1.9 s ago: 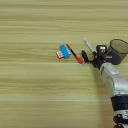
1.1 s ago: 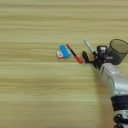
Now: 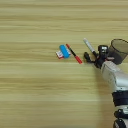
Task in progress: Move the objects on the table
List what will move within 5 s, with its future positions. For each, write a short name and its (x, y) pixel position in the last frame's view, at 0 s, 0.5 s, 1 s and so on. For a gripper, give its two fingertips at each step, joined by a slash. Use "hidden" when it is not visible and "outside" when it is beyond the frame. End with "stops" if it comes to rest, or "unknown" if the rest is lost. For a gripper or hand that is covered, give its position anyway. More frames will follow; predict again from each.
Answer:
white marker with black cap: (91, 49) (91, 49) (90, 49) (85, 49) (81, 50) (80, 50) stops
black robot gripper: (86, 53)/(102, 51) (89, 53)/(99, 52) (89, 54)/(94, 53) (85, 55)/(89, 54) (82, 56)/(86, 55) (81, 52)/(89, 51) (78, 49)/(90, 47) (71, 48)/(86, 44) (66, 48)/(81, 44) (62, 49)/(77, 44) (60, 51)/(75, 45)

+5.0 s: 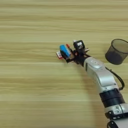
blue rectangular case: (65, 52) (65, 52) (65, 52) (65, 52) (65, 51) (65, 51) (66, 51) (71, 49) (80, 46) (84, 47) (88, 48)
black robot gripper: (60, 51)/(75, 45) (61, 53)/(74, 47) (61, 54)/(74, 48) (61, 55)/(75, 48) (62, 55)/(73, 49) (63, 55)/(71, 50) (65, 54)/(70, 51) (70, 53)/(75, 50) (78, 50)/(84, 48) (82, 50)/(88, 48) (86, 51)/(92, 49)

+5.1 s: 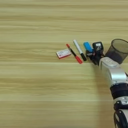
black robot gripper: (86, 51)/(92, 49) (86, 51)/(94, 49) (84, 50)/(95, 48) (83, 48)/(95, 46) (81, 47)/(96, 44) (73, 47)/(89, 44) (66, 50)/(81, 45) (61, 52)/(75, 46) (57, 53)/(71, 46) (57, 57)/(70, 50) (57, 58)/(70, 50)

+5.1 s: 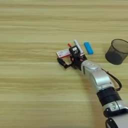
small red and white box: (63, 54) (63, 54) (63, 54) (63, 54) (63, 53) (65, 53) (70, 50) (78, 46) (81, 45) (83, 45) (85, 45)
black robot gripper: (57, 58)/(71, 50) (57, 58)/(70, 50) (57, 58)/(70, 50) (57, 58)/(70, 50) (58, 57)/(70, 50) (60, 57)/(71, 50) (65, 53)/(77, 47) (72, 48)/(84, 44) (74, 47)/(87, 43) (75, 46)/(89, 43) (76, 46)/(91, 43)

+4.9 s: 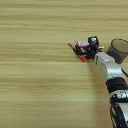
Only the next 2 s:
black robot gripper: (76, 46)/(91, 42) (75, 48)/(90, 43) (73, 52)/(89, 45) (71, 60)/(85, 50) (70, 63)/(85, 52)

